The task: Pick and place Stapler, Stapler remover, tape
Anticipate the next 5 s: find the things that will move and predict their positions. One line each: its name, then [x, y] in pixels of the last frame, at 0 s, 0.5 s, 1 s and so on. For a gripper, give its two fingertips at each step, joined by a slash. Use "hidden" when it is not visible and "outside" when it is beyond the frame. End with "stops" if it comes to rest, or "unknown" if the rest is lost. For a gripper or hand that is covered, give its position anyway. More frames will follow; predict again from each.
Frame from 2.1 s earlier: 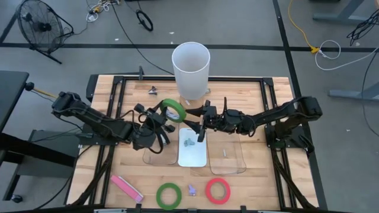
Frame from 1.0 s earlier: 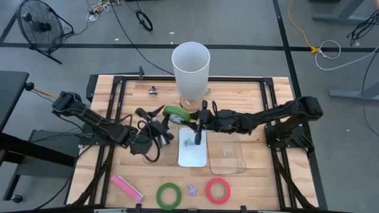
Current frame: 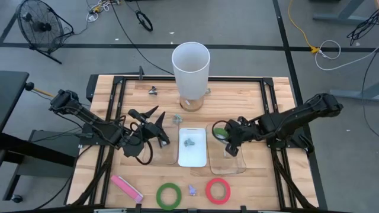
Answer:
green tape roll: [223, 134] [226, 137] [225, 139] [224, 141] [223, 144] [223, 146] [220, 156] stops
robot's left gripper: [158, 105]/[165, 111] [158, 106]/[165, 111] [158, 106]/[165, 111] [158, 106]/[165, 111] [158, 106]/[165, 111] [158, 106]/[165, 111] [158, 106]/[165, 111] [158, 106]/[165, 111] [158, 106]/[165, 111] [157, 93]/[162, 98] [147, 79]/[152, 83]
robot's right gripper: [224, 139]/[226, 136] [228, 141]/[229, 138] [227, 143]/[229, 140] [223, 148]/[225, 143] [221, 152]/[222, 147] [219, 153]/[221, 146] [219, 159]/[221, 152] [216, 160]/[217, 153] [205, 162]/[205, 154] [197, 151]/[197, 143] [197, 148]/[197, 139]

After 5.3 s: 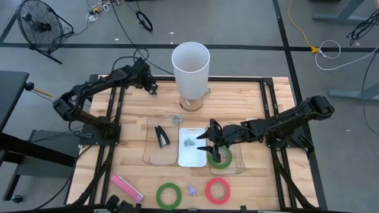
black staple remover: [153, 91] hidden hidden hidden [156, 102] [168, 126] [180, 147] [187, 152] [192, 153] [198, 158] [198, 158]
robot's left gripper: [146, 83]/[151, 86] [150, 89]/[154, 92] [152, 90]/[153, 91] [150, 90]/[151, 90] [153, 96]/[154, 97] [170, 122]/[170, 124] [185, 143]/[185, 144] [191, 148]/[191, 149] [191, 141]/[192, 148] [183, 122]/[184, 129] [172, 98]/[175, 103]

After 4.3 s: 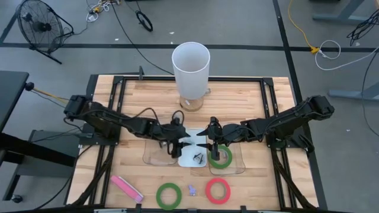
robot's left gripper: [190, 136]/[191, 143] [174, 103]/[177, 108] [169, 94]/[173, 98] [169, 95]/[173, 98] [171, 101]/[175, 104] [172, 107]/[175, 110] [171, 105]/[174, 108] [173, 111]/[176, 114] [173, 108]/[175, 111] [170, 103]/[173, 105] [170, 104]/[173, 107]

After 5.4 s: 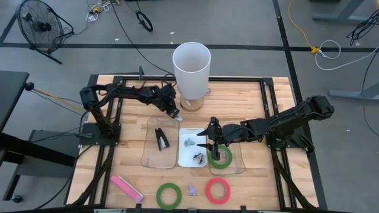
robot's left gripper: [171, 110]/[174, 112] [172, 112]/[175, 114] [175, 113]/[178, 115] [176, 113]/[178, 116] [177, 115]/[179, 118] [178, 116]/[178, 116] [173, 112]/[173, 112] [177, 115]/[177, 116] [180, 117]/[180, 117] stops

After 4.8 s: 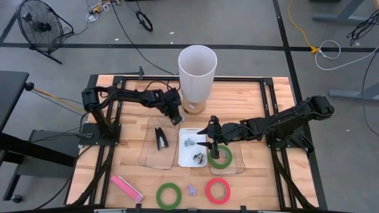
pale teal staple remover: [180, 118] [178, 115] [175, 112] [174, 111] [172, 110] [172, 110] [172, 110] [171, 110] [172, 111] [174, 113] [175, 114]
robot's left gripper: [178, 118]/[178, 118] [174, 113]/[174, 113] [171, 109]/[171, 109] [169, 110]/[169, 110] [171, 108]/[171, 109] [166, 105]/[167, 108] [167, 104]/[169, 109] [164, 92]/[167, 97] [163, 93]/[166, 98] [168, 101]/[171, 106] [167, 101]/[170, 106]

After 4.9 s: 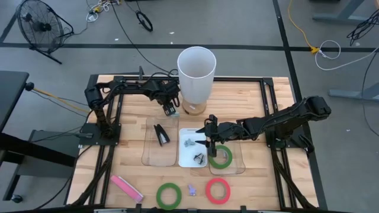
pale teal staple remover: [175, 114] [175, 114] [175, 114] [175, 114] [175, 115] [172, 112] [167, 109] [162, 106] [162, 109] [172, 124] [185, 141]
robot's left gripper: [167, 101]/[170, 106] [169, 102]/[171, 107] [172, 108]/[174, 113] [171, 107]/[173, 112] [172, 109]/[174, 114] [173, 111]/[173, 111] [170, 107]/[170, 107] [161, 98]/[161, 98] [156, 103]/[156, 103] [170, 129]/[170, 129] [186, 146]/[186, 146]

